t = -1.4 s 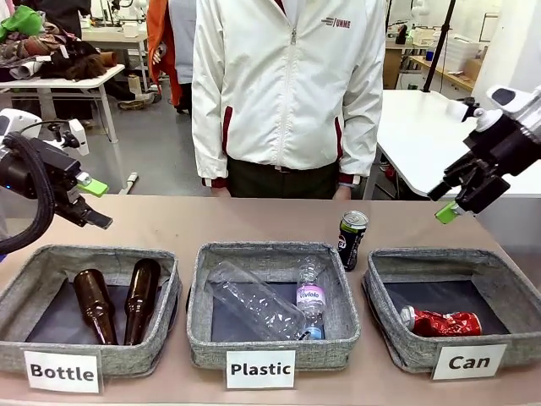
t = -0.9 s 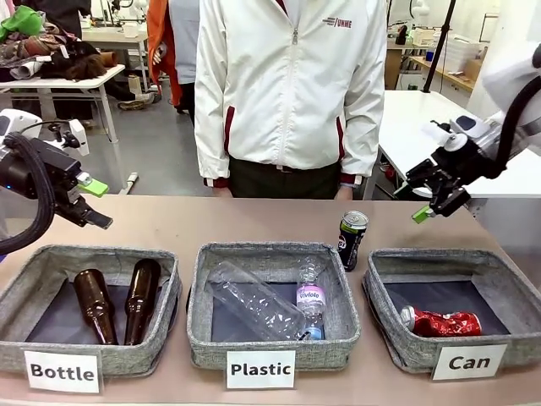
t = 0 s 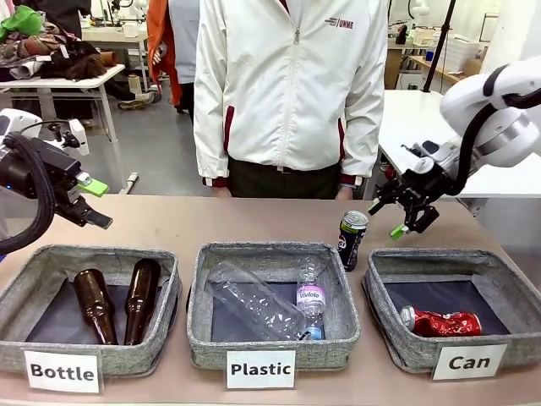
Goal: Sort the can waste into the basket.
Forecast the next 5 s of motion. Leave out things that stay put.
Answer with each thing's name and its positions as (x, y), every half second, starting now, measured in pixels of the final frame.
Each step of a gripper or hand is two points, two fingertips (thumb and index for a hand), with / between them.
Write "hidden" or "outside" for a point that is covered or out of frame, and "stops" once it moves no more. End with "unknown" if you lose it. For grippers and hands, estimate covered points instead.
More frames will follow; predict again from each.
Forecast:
black Pepsi can: (351, 241) (351, 241) (351, 241) (351, 241) (350, 241) (349, 240) (366, 224) (417, 202) (461, 224) (471, 244) (452, 275)
hand on the left: (232, 207)/(226, 220) (232, 208)/(225, 221) (231, 209)/(224, 222) (231, 210)/(224, 223) (231, 211)/(224, 223) (229, 211)/(222, 224) (225, 212)/(218, 225) (216, 214)/(210, 227) (205, 217)/(198, 229) (197, 218)/(190, 231) (196, 218)/(190, 231)
hand on the right: (335, 206)/(341, 219) (336, 206)/(341, 219) (336, 206)/(341, 219) (336, 206)/(341, 219) (335, 207)/(341, 219) (334, 208)/(340, 220) (331, 208)/(337, 221) (325, 209)/(331, 221) (313, 208)/(319, 220) (304, 205)/(310, 218) (303, 203)/(309, 215)
robot's right gripper: (371, 214)/(391, 235) (350, 223)/(374, 245) (341, 228)/(366, 249) (332, 231)/(359, 251) (333, 242)/(344, 249) (343, 246)/(343, 246) (341, 236)/(357, 244) (396, 193)/(415, 202) (450, 232)/(465, 244) (459, 253)/(467, 264) (458, 244)/(472, 261)

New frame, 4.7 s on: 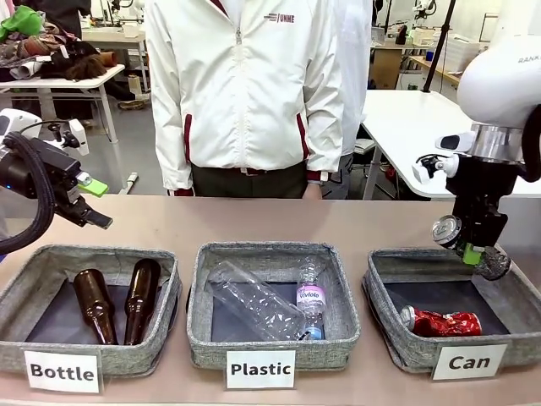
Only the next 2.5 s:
black Pepsi can: (472, 248) (448, 279) (437, 291) (431, 299) stops
hand on the left: (195, 218)/(188, 231) (197, 219)/(190, 231) (198, 219)/(191, 232) (202, 220)/(196, 232) (215, 218)/(208, 231) (221, 217)/(214, 229)
hand on the right: (303, 204)/(309, 217) (304, 204)/(310, 216) (308, 206)/(313, 219) (314, 209)/(320, 222) (325, 212)/(331, 224) (330, 212)/(336, 225)
robot's right gripper: (458, 247)/(471, 262) (457, 242)/(474, 261) (435, 232)/(447, 246) (398, 190)/(400, 181) (392, 187)/(397, 174) (393, 187)/(398, 175)

